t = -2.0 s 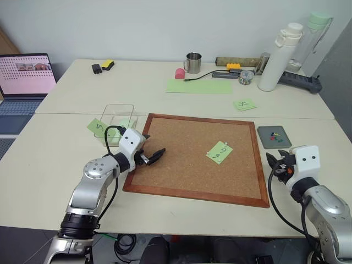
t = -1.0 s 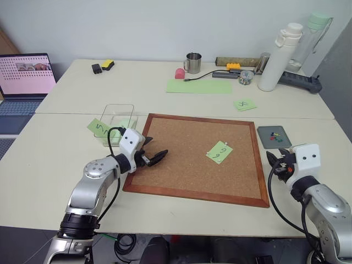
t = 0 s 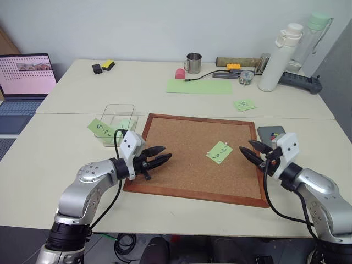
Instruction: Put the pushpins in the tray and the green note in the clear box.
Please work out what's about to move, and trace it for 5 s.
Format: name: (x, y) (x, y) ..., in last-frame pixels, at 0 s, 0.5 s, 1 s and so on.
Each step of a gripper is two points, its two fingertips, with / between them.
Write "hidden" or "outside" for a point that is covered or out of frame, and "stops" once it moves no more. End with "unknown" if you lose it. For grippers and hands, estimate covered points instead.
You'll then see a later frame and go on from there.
left gripper: (166, 147)/(172, 155) (184, 165)/(185, 167) (185, 168)/(186, 170) (185, 169)/(186, 170) stops
right gripper: (239, 146)/(248, 141) (220, 146)/(228, 140) (221, 143)/(224, 140) (221, 141)/(223, 140) (221, 136)/(223, 134) (228, 130)/(229, 128) (230, 129)/(232, 127) (226, 134)/(231, 130) (217, 143)/(226, 137) (220, 141)/(225, 138) (232, 130)/(234, 128)

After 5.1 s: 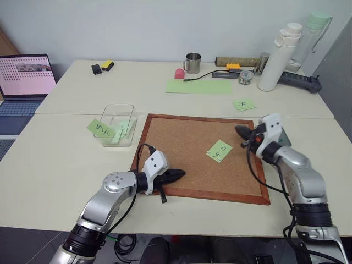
white pushpin: (218, 160) (219, 160) (219, 160) (219, 160) (219, 159) (218, 159) hidden hidden hidden hidden (271, 137)
right gripper: (235, 127)/(237, 125) (262, 126)/(264, 125) (258, 136)/(266, 132) (232, 148)/(245, 137) (208, 162)/(219, 152) (212, 159)/(218, 154) (215, 156)/(217, 154) (229, 146)/(230, 144) (275, 127)/(277, 126) (262, 131)/(266, 128) (212, 146)/(221, 140)

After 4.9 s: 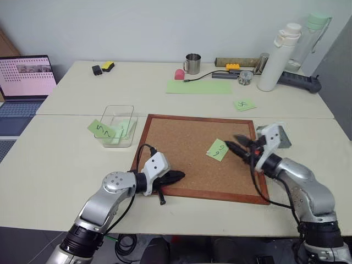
green note marked 66: (218, 150) (218, 146) (218, 141) (219, 138) (211, 140) (204, 142) (198, 143) (198, 140) (197, 138) (201, 134) (210, 134)
left gripper: (184, 173)/(185, 175) (184, 173)/(185, 175) (184, 173)/(185, 175) (184, 173)/(185, 175) (190, 160)/(191, 162) (195, 146)/(196, 148) (197, 137)/(198, 139) (195, 134)/(196, 136) (194, 131)/(195, 133) (199, 128)/(200, 130) (208, 129)/(209, 131)
right gripper: (224, 141)/(234, 135) (209, 143)/(216, 139) (205, 140)/(209, 137) (203, 138)/(205, 136) (197, 147)/(198, 145) (190, 155)/(191, 153) (187, 160)/(189, 157) (189, 155)/(191, 152) (192, 149)/(193, 146) (220, 127)/(223, 123) (241, 124)/(249, 121)

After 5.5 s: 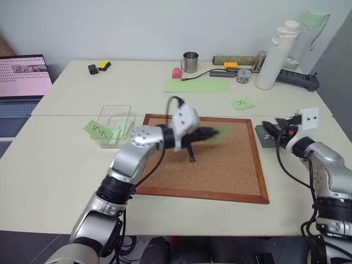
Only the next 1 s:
green note marked 66: (218, 134) (152, 129) (116, 129)
left gripper: (217, 130)/(218, 132) (151, 118)/(155, 120) (111, 109)/(119, 112)
right gripper: (262, 122)/(276, 118) (228, 128)/(239, 118) (208, 131)/(217, 118)

